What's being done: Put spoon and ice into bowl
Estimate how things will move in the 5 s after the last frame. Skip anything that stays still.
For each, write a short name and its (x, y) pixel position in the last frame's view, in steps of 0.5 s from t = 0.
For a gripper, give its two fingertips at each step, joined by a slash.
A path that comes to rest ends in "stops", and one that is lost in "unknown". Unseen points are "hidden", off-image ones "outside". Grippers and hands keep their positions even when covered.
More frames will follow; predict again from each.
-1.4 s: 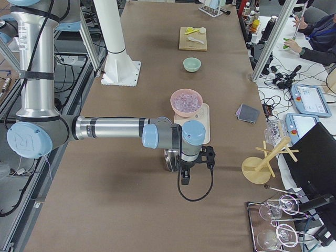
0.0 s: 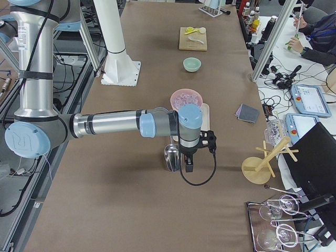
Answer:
robot's left gripper: outside outside outside (208, 4)/(203, 8) (204, 17)/(200, 21) (201, 26)/(197, 30) (199, 31)/(196, 36) (199, 37)/(197, 40) stops
robot's right gripper: (188, 149)/(191, 167) (198, 143)/(204, 160) (200, 139)/(208, 154) (203, 112)/(212, 125) (199, 102)/(206, 113) (195, 95)/(200, 105) (192, 89)/(194, 99) stops

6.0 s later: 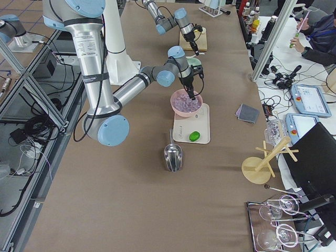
white spoon: (195, 55) (196, 59) (196, 62) stops
robot's left gripper: (198, 55)/(198, 55) (195, 59)/(196, 59) (193, 56)/(195, 58) (198, 37)/(198, 40) (201, 27)/(198, 31) stops
robot's right gripper: (192, 89)/(194, 99) (192, 88)/(193, 99) (192, 88)/(193, 99) (190, 91)/(190, 101) (190, 95)/(190, 104) (190, 97)/(191, 104) (188, 97)/(189, 104) (181, 101)/(183, 107) (178, 102)/(180, 108) stops

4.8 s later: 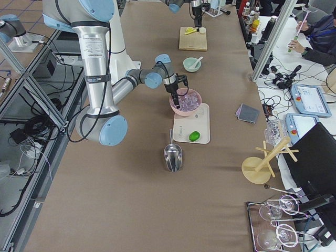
clear ice cube: (178, 108) (178, 106) (183, 95) (187, 83) (190, 73) (189, 65) (189, 58) (189, 61) (190, 64) stops
robot's left gripper: (201, 27)/(198, 32) (201, 27)/(198, 32) (201, 26)/(198, 30) (205, 14)/(201, 18) outside/(202, 0) outside outside outside outside outside outside
robot's right gripper: (177, 102)/(178, 107) (177, 103)/(178, 106) (182, 97)/(182, 100) (188, 80)/(189, 83) (191, 68)/(191, 71) (191, 59)/(191, 62) (189, 55)/(189, 58) (189, 59)/(189, 62) (189, 60)/(189, 64) (197, 58)/(197, 65) (205, 70)/(206, 79)

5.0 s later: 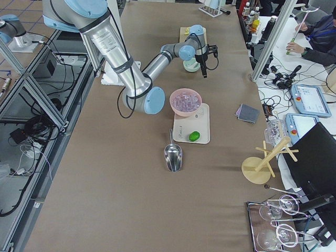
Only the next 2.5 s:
robot's right gripper: (205, 71)/(207, 80) (209, 95)/(213, 106) (190, 128)/(196, 141) (164, 152)/(165, 170) (155, 167)/(155, 185) (177, 153)/(179, 170)

